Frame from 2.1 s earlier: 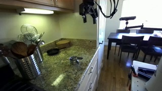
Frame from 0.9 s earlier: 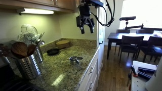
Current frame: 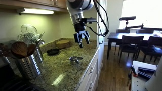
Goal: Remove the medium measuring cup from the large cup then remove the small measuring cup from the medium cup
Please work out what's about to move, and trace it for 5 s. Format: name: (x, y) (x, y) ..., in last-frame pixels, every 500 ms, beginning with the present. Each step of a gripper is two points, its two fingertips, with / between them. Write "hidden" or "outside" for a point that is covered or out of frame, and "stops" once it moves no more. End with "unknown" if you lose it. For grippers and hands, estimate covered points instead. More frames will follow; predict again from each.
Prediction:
gripper: (88, 44)/(82, 48) (84, 49)/(78, 52) (84, 52)/(78, 57) (85, 54)/(80, 58) (85, 54)/(80, 58) (85, 54)/(81, 58) (85, 54)/(81, 58) (84, 54)/(80, 59) (83, 56)/(81, 60) stops

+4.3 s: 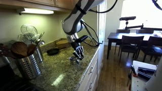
gripper: (83, 57)/(81, 60) (83, 58)/(81, 60) (82, 55)/(79, 59) (82, 54)/(78, 58) (82, 56)/(80, 59) (81, 57)/(80, 58) (81, 57)/(80, 58) (81, 56)/(80, 58) stops

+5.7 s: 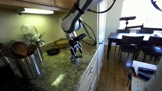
medium steel measuring cup: (75, 58) (75, 58) (75, 58) (75, 58) (74, 57) (75, 55) (75, 52) (77, 50) (78, 49) (79, 50) (80, 51)
small steel measuring cup: (75, 57) (75, 57) (75, 57) (75, 57) (75, 56) (75, 54) (76, 52) (77, 49) (78, 49) (79, 50) (80, 51)
gripper: (81, 53)/(77, 58) (82, 55)/(78, 59) (82, 57)/(80, 59) (81, 57)/(80, 59) (80, 55)/(79, 57) (80, 54)/(78, 55) (81, 51)/(79, 52) (82, 49)/(81, 50) (84, 48)/(82, 49) (84, 48)/(82, 49) (84, 50)/(82, 51)

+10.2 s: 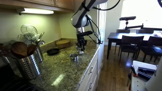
small steel measuring cup: (79, 49) (78, 48) (77, 48) (75, 50) (74, 51) (75, 51) (76, 50) (78, 48) (80, 46) (82, 46) (84, 48)
gripper: (84, 50)/(82, 50) (83, 49)/(81, 50) (82, 50)/(80, 51) (80, 51)/(79, 52) (81, 52)/(79, 53) (81, 52)/(80, 53) (82, 51)/(81, 52) (84, 48)/(82, 49) (85, 47)/(83, 48) (86, 47)/(84, 48) (87, 51)/(85, 51)

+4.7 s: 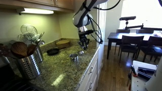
small steel measuring cup: (83, 47) (85, 48) (86, 48) (87, 47) (87, 47) (87, 47) (87, 49) (87, 50) stops
gripper: (87, 48)/(85, 49) (88, 51)/(86, 52) (89, 51)/(87, 51) (89, 50)/(87, 51) (90, 49)/(88, 50) (89, 49)/(87, 49) (89, 50)/(87, 51) (90, 51)/(87, 52) (91, 50)/(85, 51) (90, 48)/(83, 49) (90, 48)/(83, 49)

